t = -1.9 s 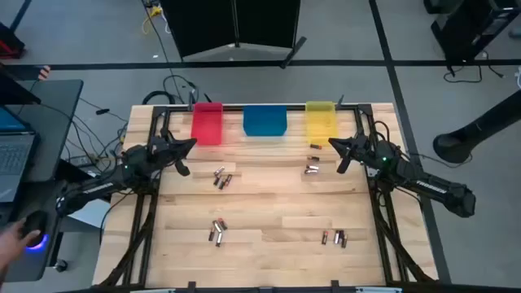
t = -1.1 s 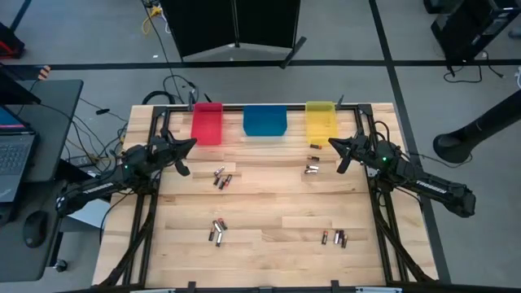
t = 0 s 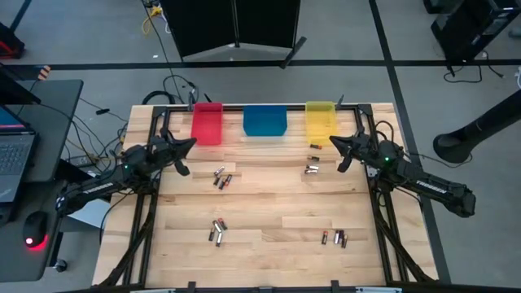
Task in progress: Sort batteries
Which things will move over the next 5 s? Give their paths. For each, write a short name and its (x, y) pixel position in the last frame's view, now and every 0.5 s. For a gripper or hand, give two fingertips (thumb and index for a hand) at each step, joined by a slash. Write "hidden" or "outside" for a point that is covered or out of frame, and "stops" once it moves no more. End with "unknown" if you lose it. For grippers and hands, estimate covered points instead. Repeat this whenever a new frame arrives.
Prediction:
robot's right gripper: (329, 138)/(330, 137) (329, 138)/(329, 138) (314, 158)/(314, 157) (308, 173)/(308, 169) (309, 177)/(309, 171) (310, 178)/(310, 172) (309, 182)/(309, 180) (292, 152)/(293, 149) (316, 118)/(318, 116) (319, 124)/(321, 123) (319, 121)/(324, 118)

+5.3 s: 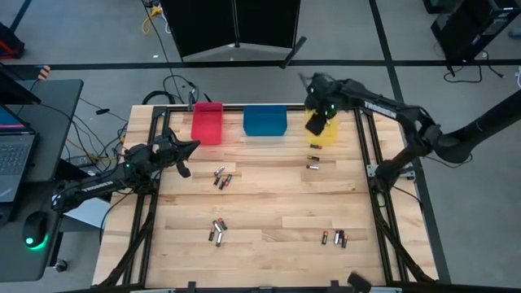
robot's left gripper: (200, 142)/(200, 143) (201, 144)/(201, 144) (203, 148)/(203, 148) (203, 150)/(203, 150) stops
robot's right gripper: (314, 124)/(317, 120) (310, 181)/(310, 180) (321, 231)/(322, 229) (324, 248)/(327, 236) (324, 247)/(328, 229) (324, 247)/(328, 230) (324, 245)/(327, 232) (319, 238)/(323, 226) (288, 202)/(293, 192) (269, 169)/(275, 161) (270, 134)/(274, 125)

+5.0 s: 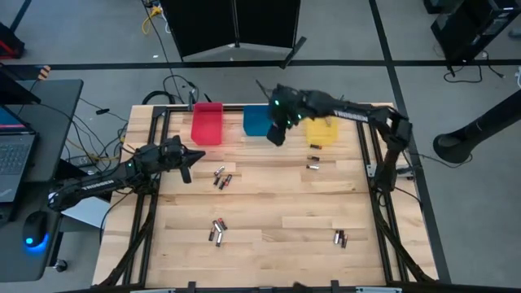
hand on the right: outside (298, 282)/(301, 272) (297, 275)/(301, 265) (297, 270)/(301, 258) (295, 270)/(301, 255) (292, 278)/(296, 264) outside outside outside outside outside
robot's left gripper: (205, 153)/(206, 153) (204, 150)/(205, 151) (205, 151)/(205, 151) (207, 151)/(207, 152) (207, 153)/(208, 154) (208, 155)/(208, 155) (209, 158)/(209, 159) (209, 158)/(209, 158) (207, 159)/(208, 160) (212, 171)/(212, 171) (215, 184)/(215, 185)
robot's right gripper: (270, 134)/(274, 125) (271, 124)/(273, 115) (272, 126)/(273, 117) (274, 127)/(275, 118) (276, 126)/(277, 114) (269, 121)/(269, 116) (248, 136)/(248, 136) (241, 145)/(241, 145) (265, 155)/(265, 155) (270, 164)/(270, 163) (270, 164)/(270, 163)

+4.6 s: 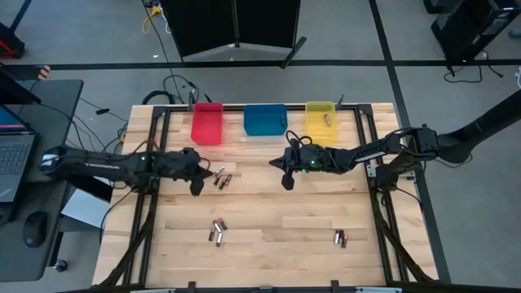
silver battery: (219, 171) (219, 171) (219, 171) (219, 171) (217, 169) (213, 164) (210, 160) (207, 156) (205, 153) stops
robot's left gripper: (213, 175)/(213, 175) (214, 185)/(215, 185) (212, 180)/(218, 184) (213, 179)/(219, 184) (213, 181)/(214, 182) (208, 175)/(210, 177) (212, 145)/(213, 147) (209, 125)/(210, 126) (210, 124)/(212, 125) (210, 123)/(213, 126) (210, 110)/(214, 113)

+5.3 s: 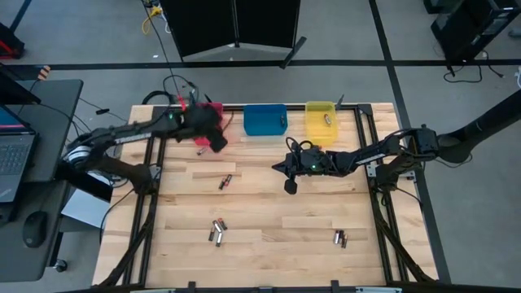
robot's left gripper: (216, 126)/(219, 130) (222, 179)/(224, 185) (217, 213)/(218, 218) (211, 225)/(213, 230) (216, 238)/(219, 243) (216, 242)/(222, 248) (214, 239)/(223, 245) (216, 239)/(225, 245) (215, 240)/(223, 246) (216, 249)/(217, 250) (231, 229)/(232, 231)
robot's right gripper: (272, 168)/(272, 167) (271, 179)/(271, 179) (271, 185)/(271, 185) (271, 183)/(271, 182) stops

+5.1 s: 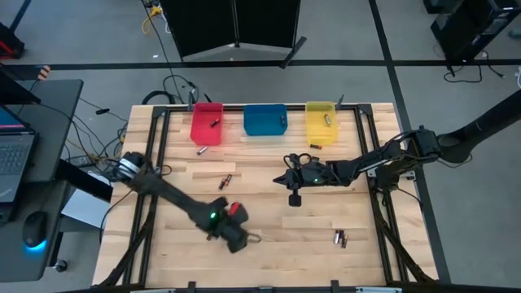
silver battery: hidden hidden (267, 170) (266, 149) (266, 145) (266, 144) (269, 135) (270, 130) hidden hidden (321, 123)
robot's left gripper: (237, 222)/(238, 224) (255, 202)/(256, 204) (267, 172)/(267, 173) (265, 147)/(265, 148) (265, 146)/(265, 148) (268, 147)/(267, 149) (268, 143)/(267, 148) (261, 129)/(261, 136) (254, 116)/(255, 122) (257, 127)/(257, 134) (258, 133)/(259, 139)
robot's right gripper: (274, 181)/(274, 181) (283, 180)/(283, 180) (280, 172)/(280, 172) (268, 148)/(269, 146) (265, 147)/(267, 140) (263, 145)/(264, 140) (263, 144)/(264, 141) (280, 116)/(281, 114) (312, 117)/(315, 116) (316, 120)/(318, 119) (314, 123)/(316, 122)

